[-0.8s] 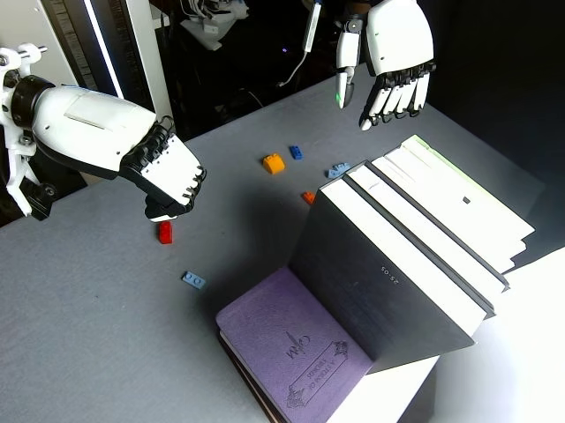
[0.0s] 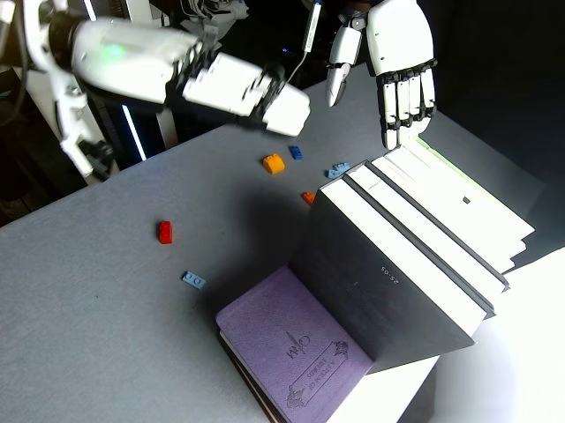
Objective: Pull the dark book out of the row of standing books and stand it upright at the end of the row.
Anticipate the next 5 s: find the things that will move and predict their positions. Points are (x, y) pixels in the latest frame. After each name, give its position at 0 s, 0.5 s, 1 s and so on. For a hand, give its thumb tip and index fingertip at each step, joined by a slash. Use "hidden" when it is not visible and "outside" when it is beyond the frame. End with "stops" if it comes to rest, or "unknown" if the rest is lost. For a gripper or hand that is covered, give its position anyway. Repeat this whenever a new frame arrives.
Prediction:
black hardcover Beatles book: (394, 259) (394, 259) (384, 248) (371, 235) (354, 218) (319, 188) (302, 178) (287, 174) (270, 182) (262, 187) (262, 187)
left robot hand: (221, 93)/(305, 106) (320, 70)/(427, 76) (315, 77)/(422, 88) (285, 90)/(384, 111) (252, 98)/(343, 126) (212, 79)/(291, 117) (196, 76)/(265, 109) (184, 87)/(242, 121) (183, 115)/(234, 155) (185, 121)/(236, 164) (171, 144)/(222, 200)

